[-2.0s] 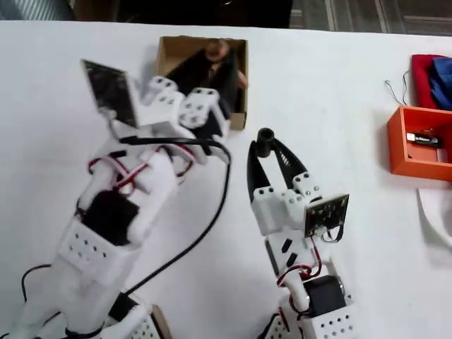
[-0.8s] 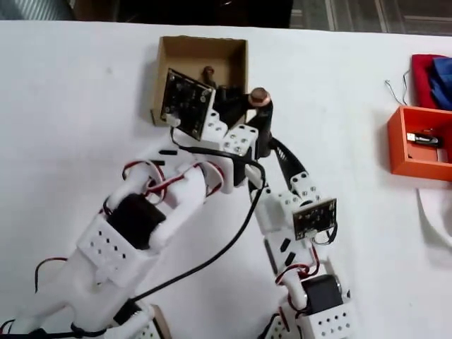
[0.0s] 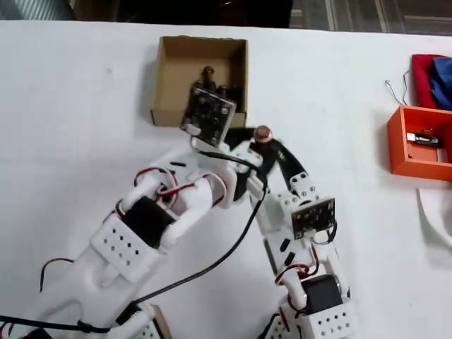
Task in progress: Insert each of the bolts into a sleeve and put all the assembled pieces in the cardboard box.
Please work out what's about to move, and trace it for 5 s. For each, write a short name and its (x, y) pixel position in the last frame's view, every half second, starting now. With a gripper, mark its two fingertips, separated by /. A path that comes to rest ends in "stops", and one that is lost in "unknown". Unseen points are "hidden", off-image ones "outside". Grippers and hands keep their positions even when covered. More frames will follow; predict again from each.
copper bolt: (262, 141) (263, 145) (271, 129) (244, 27) (196, 20) (182, 56) (183, 66) (185, 73) (186, 79) (186, 82) (186, 83)
black sleeve: (262, 145) (262, 146) (270, 133) (243, 32) (196, 23) (182, 58) (183, 68) (185, 73) (186, 81) (186, 83) (186, 85)
left gripper: (254, 131)/(272, 142) (215, 99)/(272, 107) (112, 115)/(150, 109) (79, 187)/(100, 183) (80, 213)/(97, 209) stops
right gripper: (252, 144)/(272, 141) (252, 145)/(271, 141) (259, 131)/(281, 127) (232, 31)/(252, 27) (187, 27)/(205, 23) (175, 64)/(190, 61) (176, 73)/(191, 70) (178, 78)/(193, 75) (179, 85)/(194, 82) (179, 87)/(194, 84) (179, 89)/(193, 86)

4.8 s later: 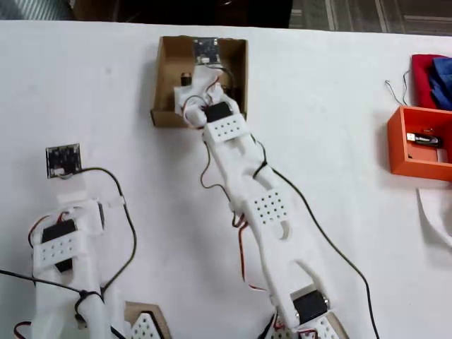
copper bolt: (186, 83) (184, 83) (184, 83) (184, 83) (183, 84) (174, 92) (167, 95) stops
black sleeve: (186, 85) (184, 85) (184, 84) (184, 84) (183, 85) (174, 92) (167, 93) stops
left gripper: (82, 216)/(98, 212) (82, 216)/(98, 212) (82, 216)/(98, 212) (82, 216)/(98, 212) (82, 216)/(98, 212) (82, 216)/(98, 212) (81, 214)/(98, 210) (79, 201)/(97, 200) (76, 189)/(95, 189) (105, 207)/(123, 212) (107, 244)/(123, 248)
right gripper: (179, 89)/(194, 86) (177, 89)/(192, 86) (177, 88)/(192, 85) (177, 88)/(192, 85) (177, 89)/(193, 85) (179, 85)/(201, 81) (200, 65)/(223, 63) (242, 66)/(266, 66) (284, 66)/(308, 70) (272, 193)/(295, 194) (265, 217)/(281, 215)

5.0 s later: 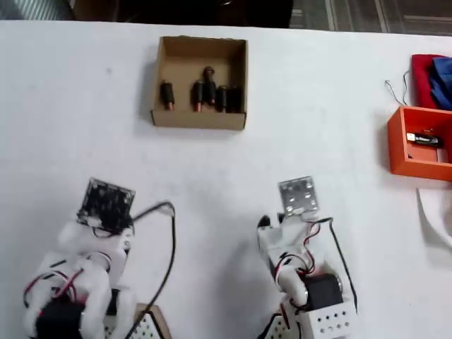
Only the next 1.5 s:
left gripper: (107, 244)/(123, 248) (127, 244)/(142, 245) (130, 248)/(144, 250) (131, 249)/(145, 251)
right gripper: (265, 217)/(281, 215) (272, 234)/(287, 233) (283, 234)/(297, 235) (287, 234)/(300, 236)

